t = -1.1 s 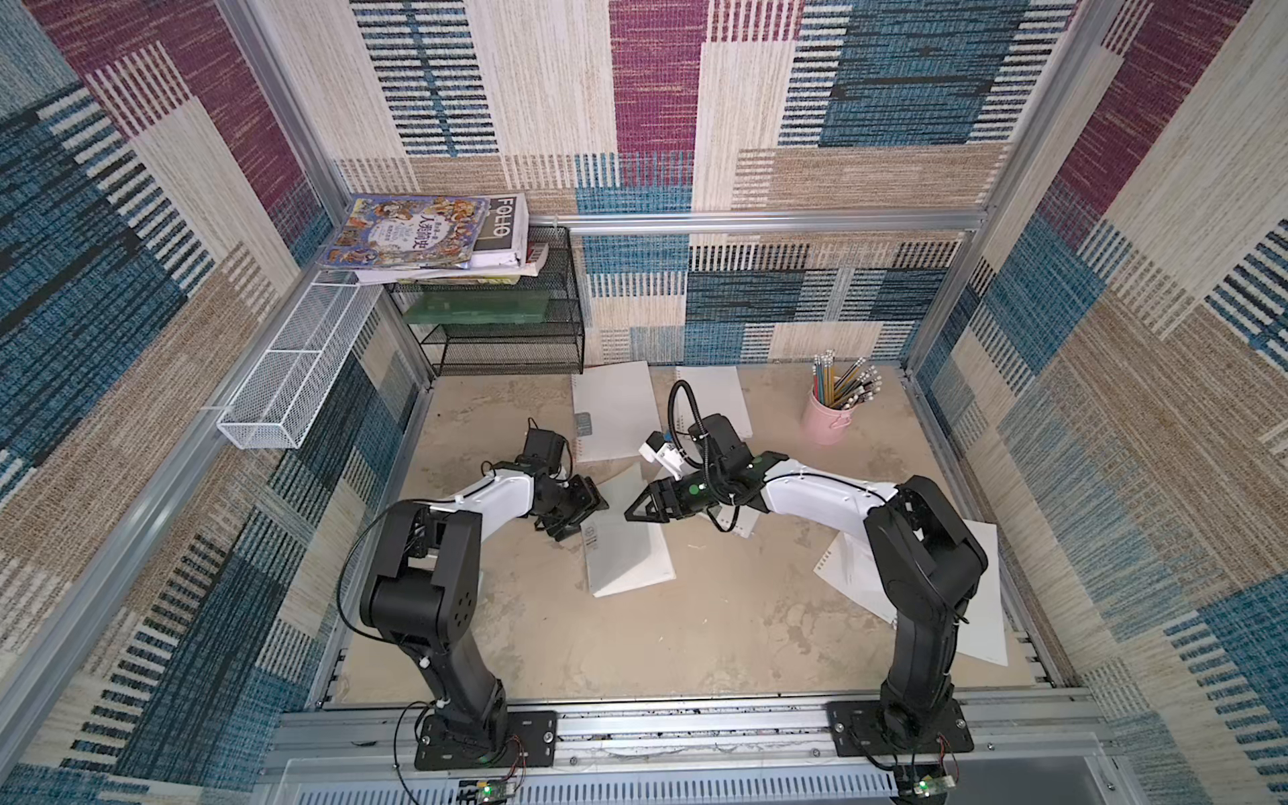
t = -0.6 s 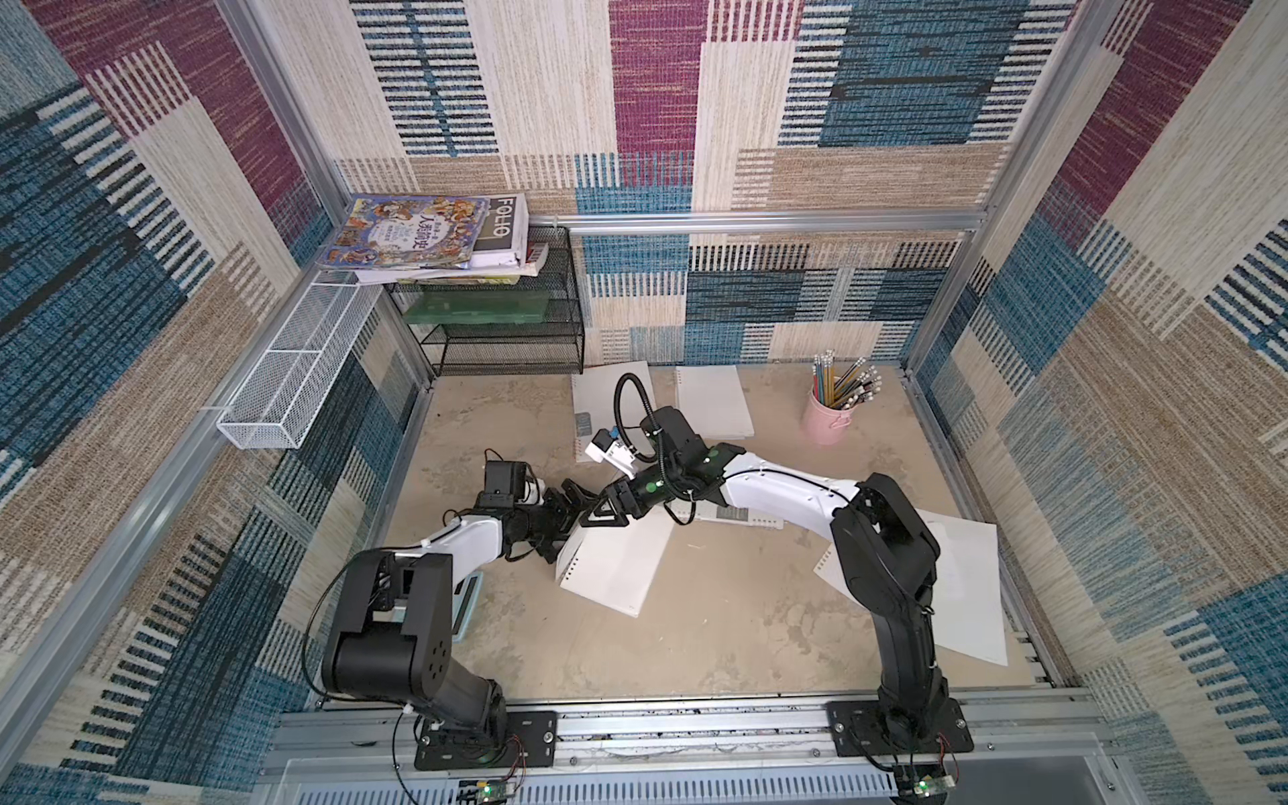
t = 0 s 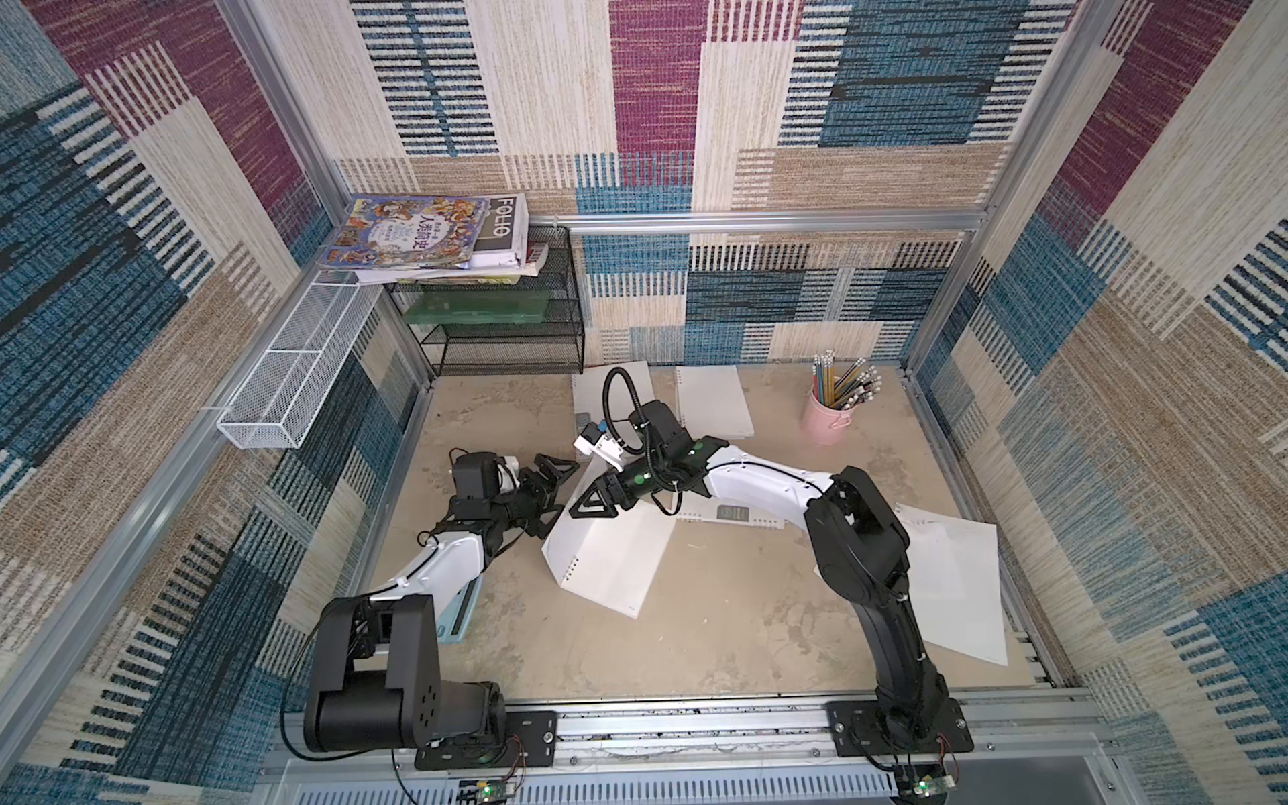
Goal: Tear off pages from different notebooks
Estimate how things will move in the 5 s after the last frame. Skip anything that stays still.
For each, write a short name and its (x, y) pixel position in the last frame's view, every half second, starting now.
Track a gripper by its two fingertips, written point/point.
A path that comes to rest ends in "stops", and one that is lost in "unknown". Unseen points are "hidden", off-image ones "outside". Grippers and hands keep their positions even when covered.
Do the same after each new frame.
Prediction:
spiral notebook with pale green cover: (608, 541) (607, 543) (607, 544) (610, 545) (612, 545) (608, 547) (607, 551) (606, 555) (608, 557) stops
white notebook page: (620, 557) (624, 557) (634, 558) (653, 559) (654, 561) (650, 560) (648, 564) (646, 569) (650, 568) (648, 583) (625, 572)
robot's left gripper: (565, 507)/(578, 466) (570, 498)/(588, 463) (570, 502)/(578, 485) (565, 510)/(575, 495) (567, 514)/(577, 499) (566, 515)/(577, 501) (560, 521)/(572, 508) (560, 523)/(572, 510) (564, 521)/(571, 513) (566, 525)/(567, 524) (562, 526)/(563, 524)
robot's right gripper: (571, 512)/(583, 502) (570, 500)/(579, 494) (605, 512)/(620, 502) (670, 534)/(695, 533) (674, 527)/(700, 529) (661, 516)/(681, 519) (668, 523)/(680, 527) (661, 518)/(676, 522) (645, 516)/(646, 516) (604, 551)/(604, 550) (589, 593)/(589, 592)

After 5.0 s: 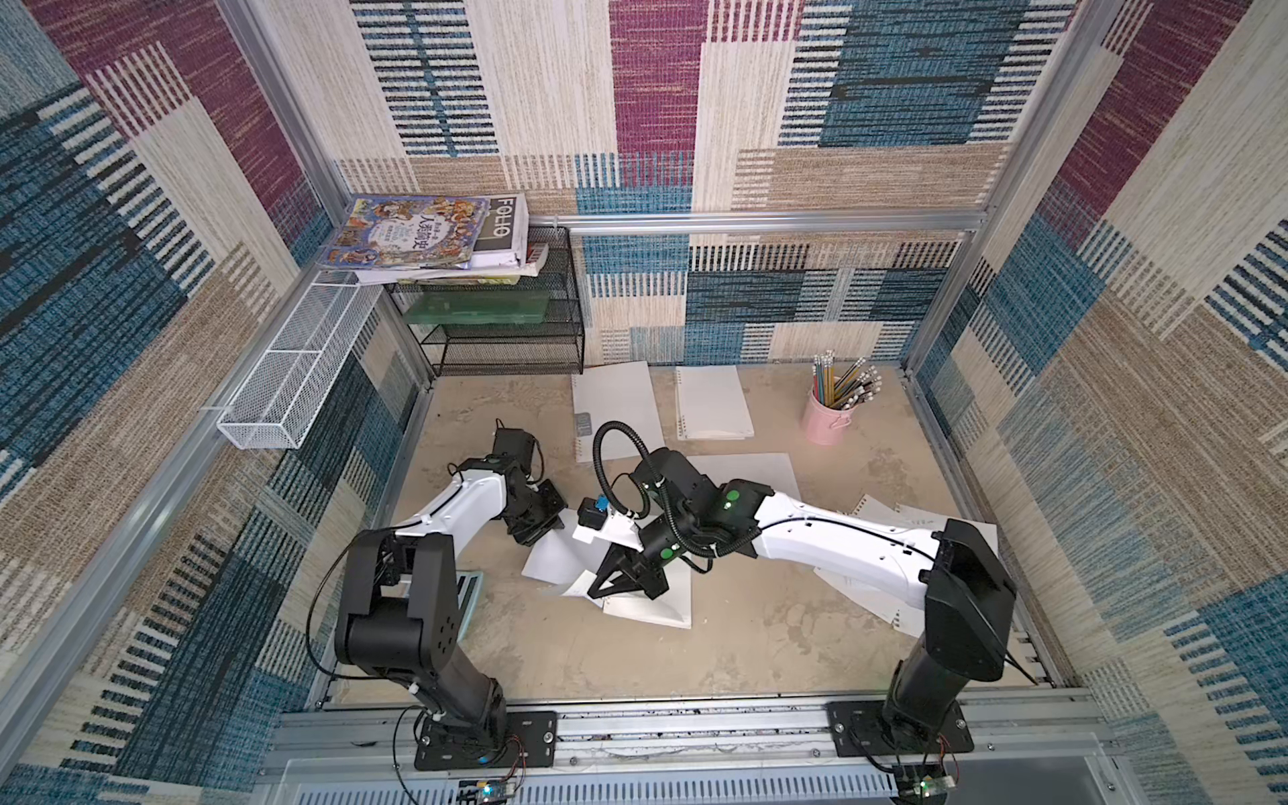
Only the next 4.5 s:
spiral notebook with pale green cover: (608, 568) (601, 563) (585, 549) (592, 531) (600, 530) stops
white notebook page: (624, 572) (691, 547) (842, 517) (861, 539) stops
robot's left gripper: (561, 527)/(563, 525) (555, 524)/(556, 523) (525, 504)/(527, 503) (522, 487)/(537, 478) (574, 476)/(594, 463) (554, 493)/(598, 467) (461, 523)/(514, 510) (491, 493)/(540, 491) (495, 483)/(543, 483) (496, 483)/(544, 483)
robot's right gripper: (590, 592)/(590, 592) (696, 467)/(697, 466) (895, 485)/(896, 486) (899, 488)/(941, 512) (820, 461)/(865, 470) (802, 457)/(847, 459) (848, 495)/(898, 501) (836, 481)/(885, 481) stops

